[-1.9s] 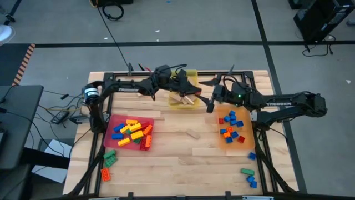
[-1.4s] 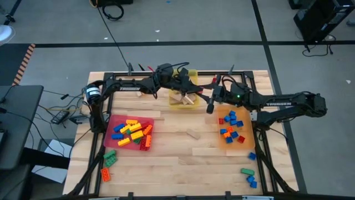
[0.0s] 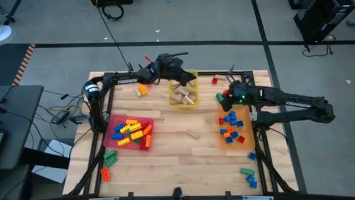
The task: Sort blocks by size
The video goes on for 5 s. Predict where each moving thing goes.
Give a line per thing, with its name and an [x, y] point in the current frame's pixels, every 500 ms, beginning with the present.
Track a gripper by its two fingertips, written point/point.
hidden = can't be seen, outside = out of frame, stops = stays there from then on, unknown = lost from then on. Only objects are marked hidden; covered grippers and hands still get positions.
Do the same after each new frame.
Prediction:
small red block: [226, 93] hidden hidden [227, 123] stops
green toy brick: [220, 98] [220, 98] [220, 98] [220, 98] [220, 98] [219, 97] [213, 89] [203, 84] [194, 87] stops
robot's left gripper: [194, 74]/[197, 77] [178, 74]/[181, 78] [170, 71]/[174, 75] [156, 74]/[160, 78] [156, 80]/[160, 84] [156, 82]/[161, 86] [157, 85]/[161, 88] [169, 82]/[172, 86] [185, 89]/[187, 94] [194, 90]/[196, 95] [195, 91]/[196, 96]
robot's right gripper: [220, 95]/[224, 92] [230, 114]/[235, 114] [229, 125]/[238, 125] [221, 103]/[229, 103] [218, 97]/[225, 95] [217, 101]/[222, 99] [217, 94]/[220, 93] [197, 83]/[199, 81] [191, 89]/[191, 87] [191, 95]/[191, 92] [193, 91]/[193, 88]

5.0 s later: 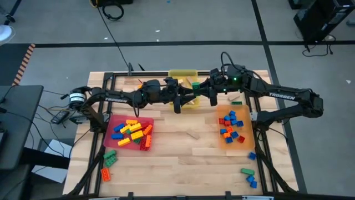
green toy brick: [196, 88] [196, 90] [196, 90] [196, 91] [196, 91] hidden hidden hidden hidden [141, 128] hidden
robot's left gripper: [195, 91]/[196, 96] [195, 90]/[196, 95] [201, 91]/[203, 97] [202, 93]/[202, 96] [201, 93]/[202, 97] [185, 93]/[186, 96] [148, 107]/[150, 110] [133, 122]/[136, 126] [132, 127]/[135, 130] [133, 128]/[138, 133] [132, 129]/[138, 132]
robot's right gripper: [193, 91]/[193, 88] [193, 92]/[193, 90] [193, 93]/[193, 91] [193, 94]/[193, 91] [193, 94]/[193, 90] [200, 95]/[201, 90] [200, 107]/[203, 104] [195, 122]/[197, 119] [193, 128]/[195, 126] stops

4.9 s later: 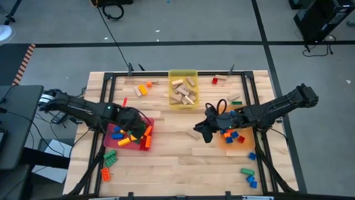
robot's left gripper: [134, 128]/[140, 132] [122, 147]/[128, 150] [113, 171]/[121, 172] [104, 177]/[113, 179] [99, 178]/[107, 181] [99, 175]/[107, 177] [102, 176]/[104, 177] [103, 175]/[103, 175] [104, 174]/[104, 174] [114, 176]/[114, 176] [122, 175]/[123, 175]

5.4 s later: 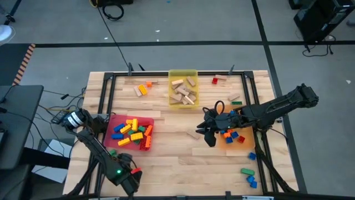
robot's left gripper: [121, 173]/[126, 175] [124, 173]/[130, 176] [124, 175]/[131, 179] [129, 173]/[134, 175] [141, 146]/[145, 147] [135, 134]/[139, 136] [134, 129]/[141, 135] [148, 119]/[153, 129] [180, 118]/[180, 130] [196, 126]/[193, 136] [194, 129]/[191, 137]
robot's right gripper: [196, 132]/[197, 128] [196, 130]/[197, 126] [195, 127]/[196, 123] [195, 128]/[196, 123] [195, 129]/[196, 124] [196, 125]/[197, 121] [194, 114]/[196, 111] [199, 121]/[201, 118] [216, 130]/[218, 127] [221, 134]/[223, 131] [220, 135]/[222, 132]

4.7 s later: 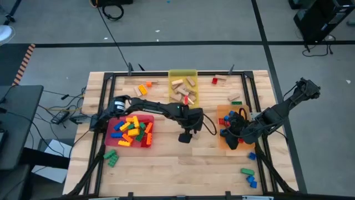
plain wooden block: [193, 134] [193, 134] [196, 124] hidden hidden hidden [179, 77] stops
robot's left gripper: [195, 127]/[192, 138] [193, 128]/[192, 133] [193, 127]/[193, 130] [196, 97]/[197, 100] [178, 77]/[181, 80] [180, 71]/[183, 75] [173, 70]/[176, 74] [164, 81]/[167, 84] [146, 82]/[150, 85] [145, 82]/[151, 88] [146, 82]/[153, 88]
robot's right gripper: [221, 136]/[222, 132] [220, 134]/[222, 131] [220, 134]/[222, 130] [220, 134]/[222, 130] [218, 121]/[221, 118] [215, 111]/[218, 110] [211, 109]/[215, 107] stops

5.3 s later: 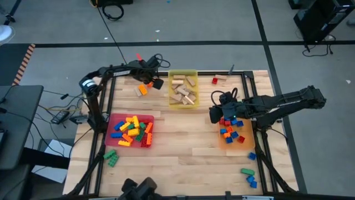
small orange block: [149, 84] [149, 84] [149, 84] [149, 84] hidden hidden hidden hidden [191, 102] stops
robot's left gripper: [148, 81]/[156, 85] [145, 81]/[154, 83] [147, 83]/[155, 85] [146, 86]/[151, 87] [147, 85]/[152, 86] [151, 88]/[155, 89] [155, 91]/[159, 93] [180, 104]/[183, 106] [192, 104]/[194, 106] [196, 104]/[197, 105] [195, 106]/[196, 108]
robot's right gripper: [210, 109]/[213, 107] [209, 109]/[213, 107] [209, 110]/[212, 108] [210, 110]/[213, 108] [209, 111]/[212, 109] [209, 112]/[212, 109] [216, 111]/[219, 108] [219, 111]/[221, 108] [205, 117]/[206, 107] [193, 112]/[196, 98] [192, 108]/[194, 97]

